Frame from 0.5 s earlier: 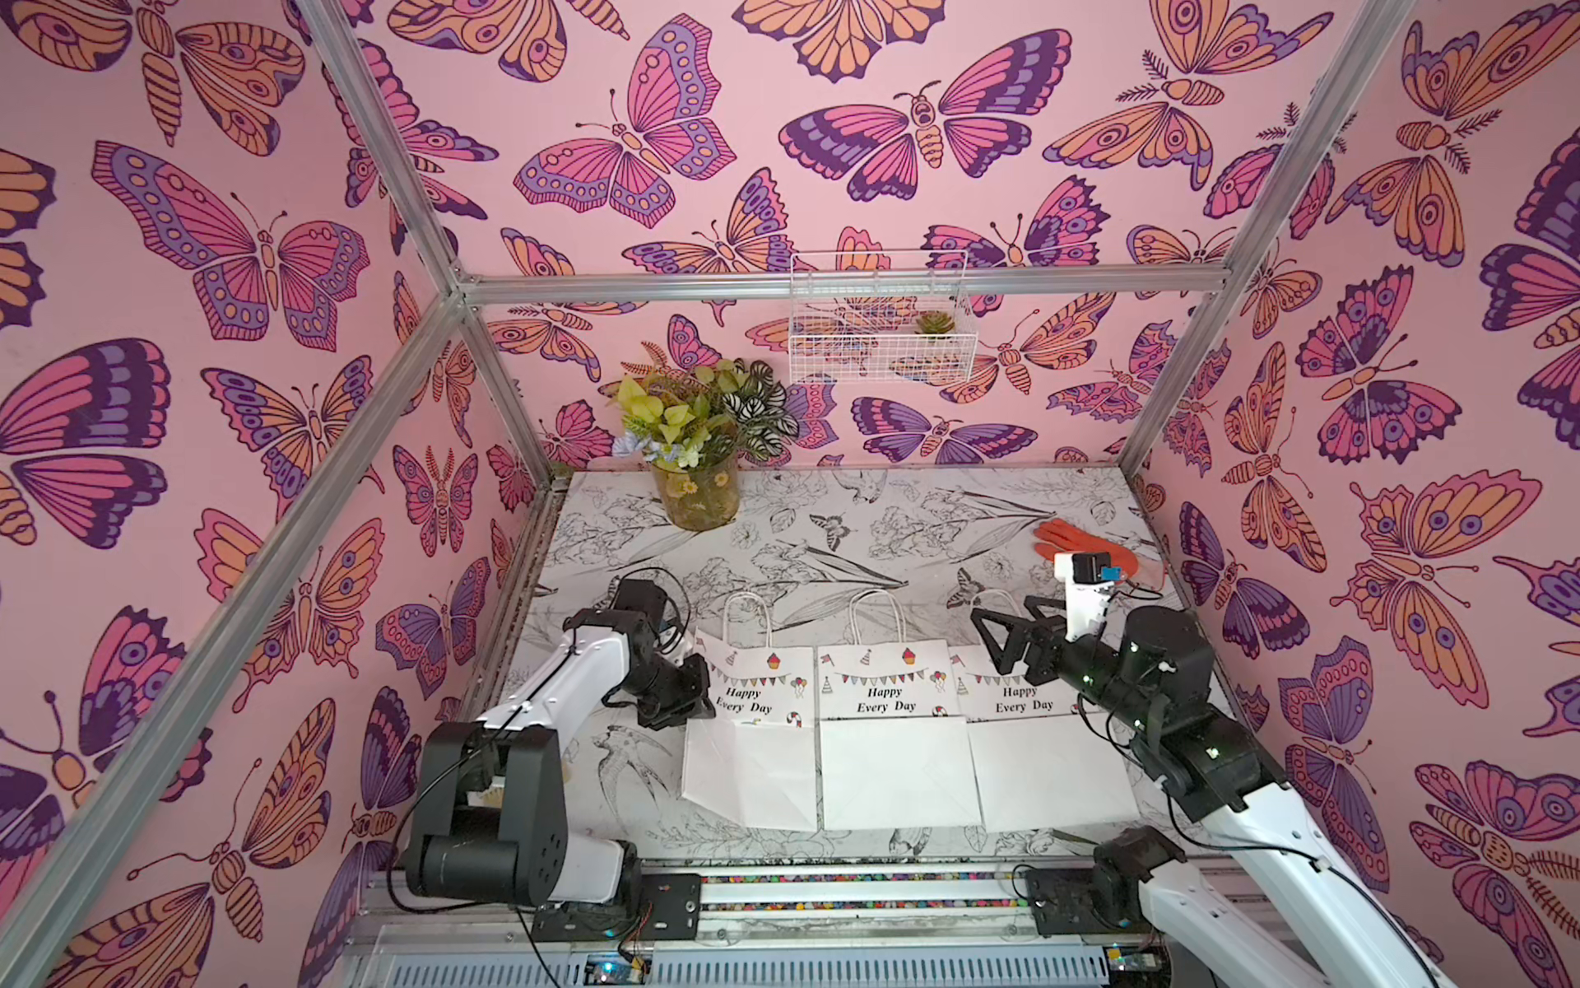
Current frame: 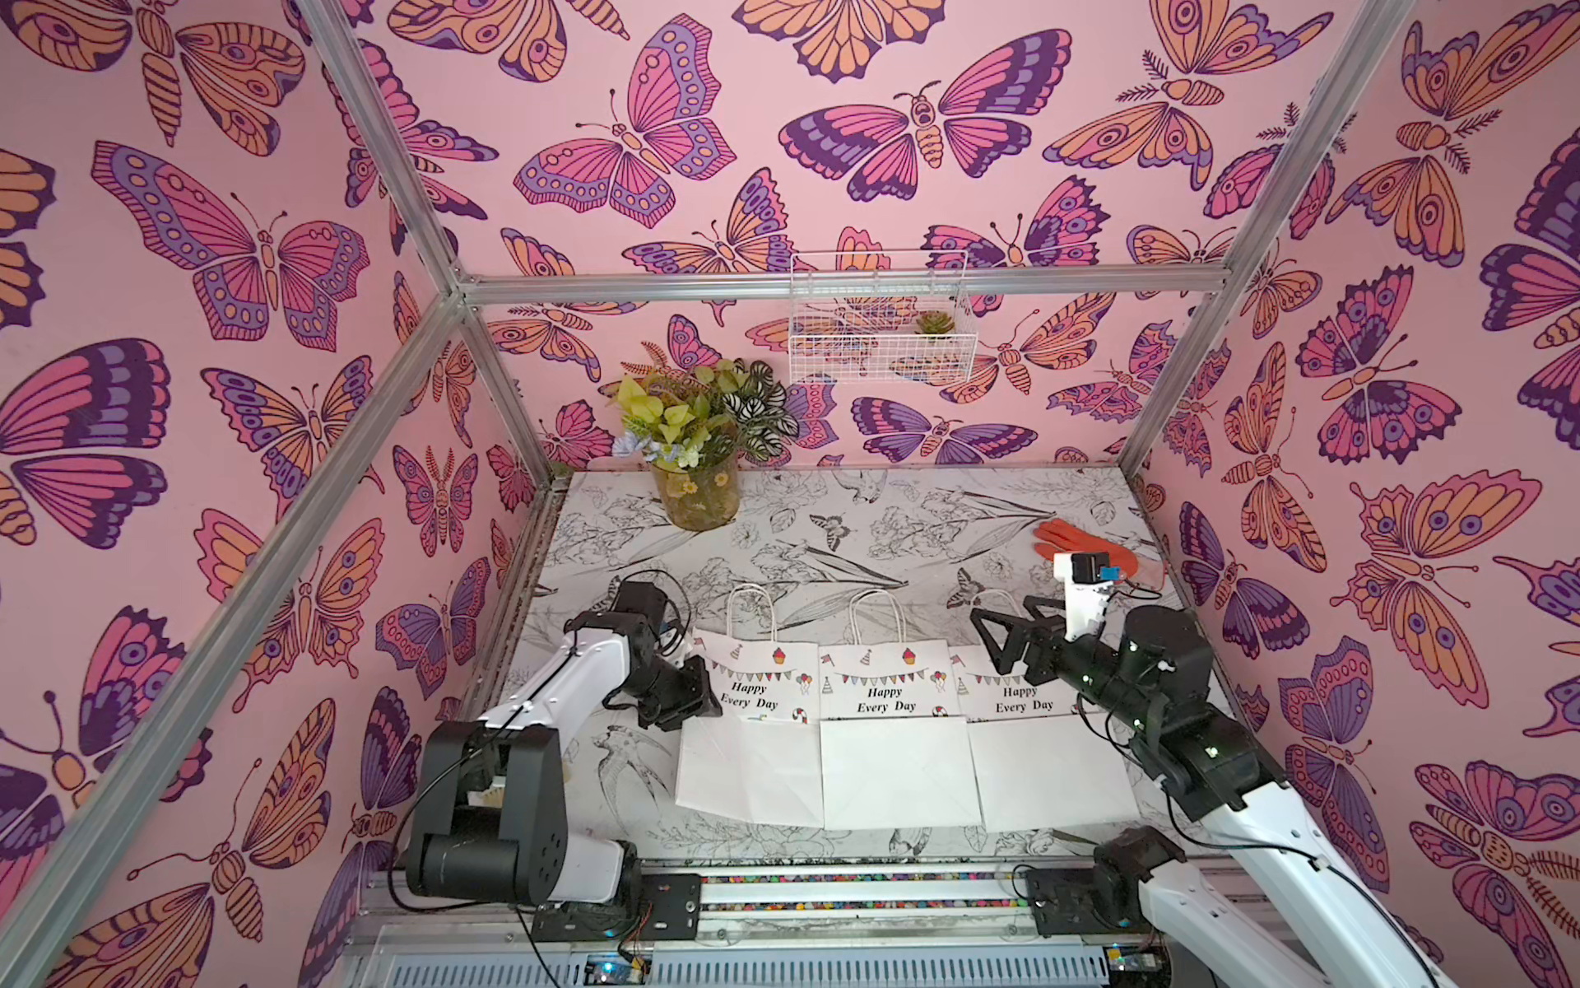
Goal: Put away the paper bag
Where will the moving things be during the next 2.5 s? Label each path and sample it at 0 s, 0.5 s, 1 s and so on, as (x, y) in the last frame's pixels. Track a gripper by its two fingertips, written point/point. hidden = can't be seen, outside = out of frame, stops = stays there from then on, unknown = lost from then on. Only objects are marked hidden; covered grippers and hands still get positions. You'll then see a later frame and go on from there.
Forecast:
robot's left gripper: (705, 720)/(722, 712) (682, 717)/(723, 700) (625, 639)/(679, 634) (588, 624)/(655, 625) (612, 634)/(674, 630) (623, 619)/(685, 619)
robot's right gripper: (973, 613)/(1023, 604) (972, 615)/(1022, 605) (991, 617)/(1050, 610) (1018, 621)/(1087, 612) (1035, 612)/(1101, 613) (1024, 612)/(1085, 614)

